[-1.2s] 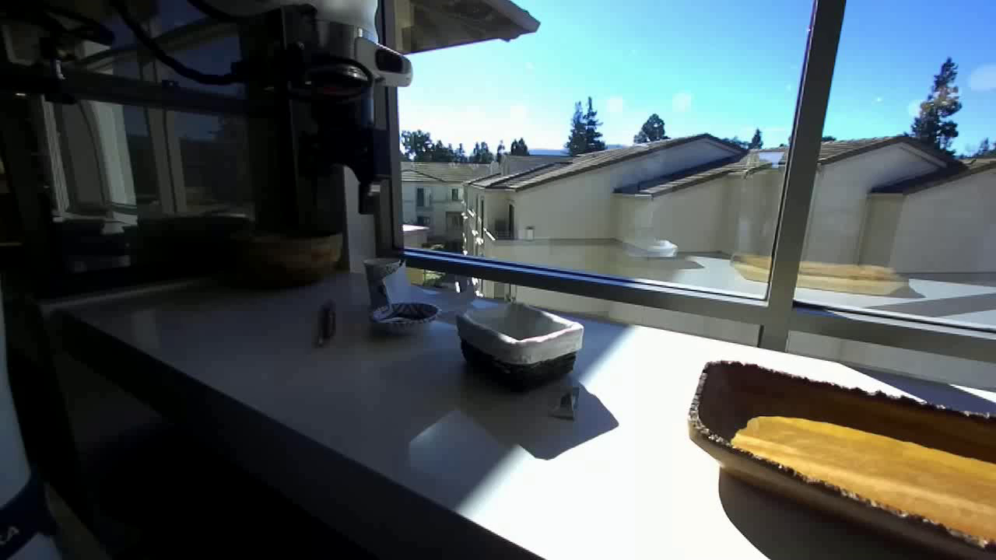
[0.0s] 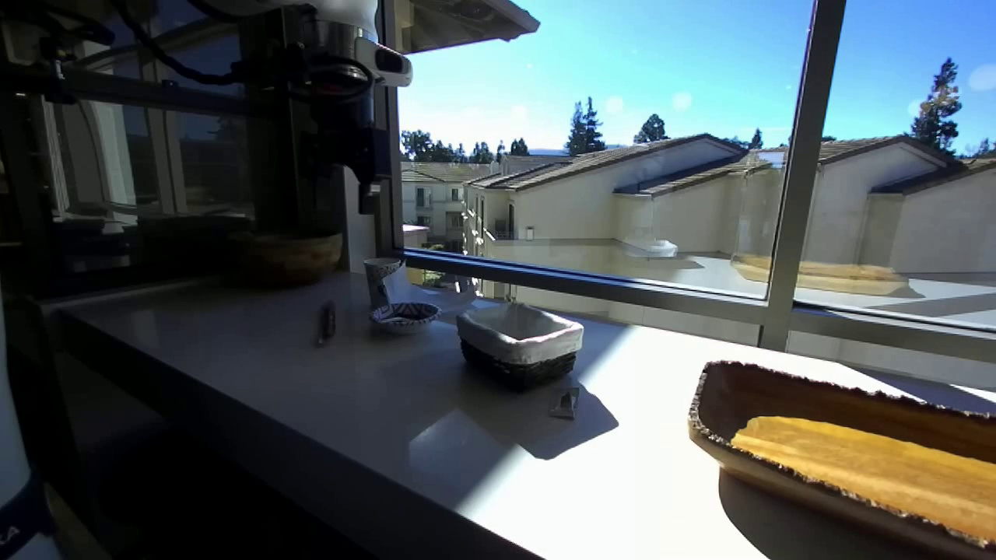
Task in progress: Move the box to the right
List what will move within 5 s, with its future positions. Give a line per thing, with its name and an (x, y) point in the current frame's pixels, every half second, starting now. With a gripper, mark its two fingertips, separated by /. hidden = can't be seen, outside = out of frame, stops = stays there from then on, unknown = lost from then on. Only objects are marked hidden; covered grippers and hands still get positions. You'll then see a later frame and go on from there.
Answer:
wicker basket with white liner: (520, 345) (520, 345) (520, 345) (520, 345) (520, 345) (520, 345) (522, 337) (526, 316) (531, 296) (576, 247) (654, 192)
gripper: (368, 214)/(325, 211) (378, 211)/(337, 207) (450, 210)/(409, 203) (510, 251)/(469, 241) (541, 291)/(497, 272) (572, 317)/(527, 296) (570, 342)/(533, 320) (554, 349)/(540, 341) (556, 332)/(549, 327) (592, 245)/(587, 240) (701, 186)/(696, 179)

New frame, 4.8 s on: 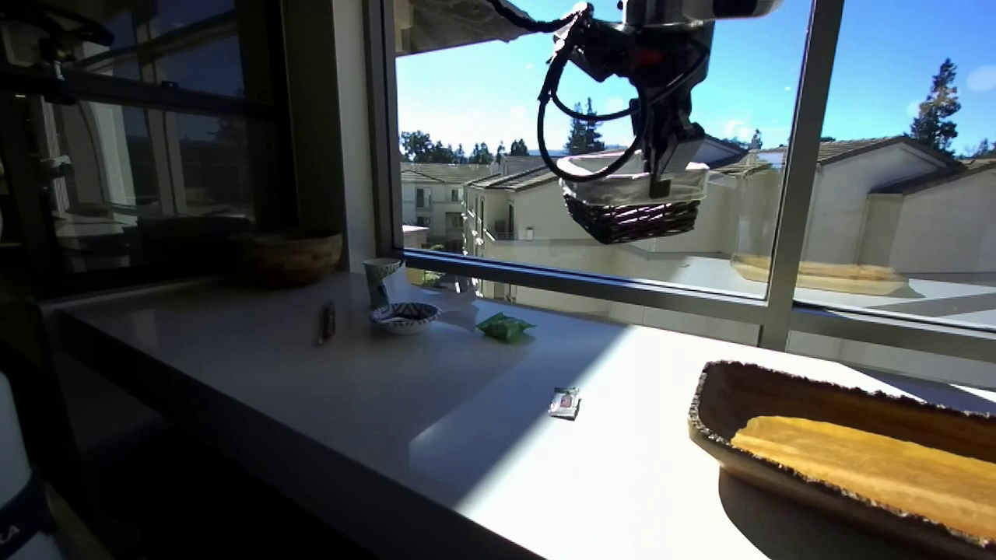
wicker basket with white liner: (630, 198) (687, 185) (713, 198) (790, 262) (809, 313) (827, 365) (834, 399) (827, 411) stops
gripper: (656, 199)/(650, 194) (707, 186)/(702, 180) (731, 200)/(727, 193) (797, 276)/(795, 267) (855, 346)/(854, 336) (838, 390)/(837, 379) (833, 425)/(831, 414) (831, 446)/(829, 427) (791, 320)/(769, 286) (645, 208)/(617, 204) (545, 203)/(506, 216)

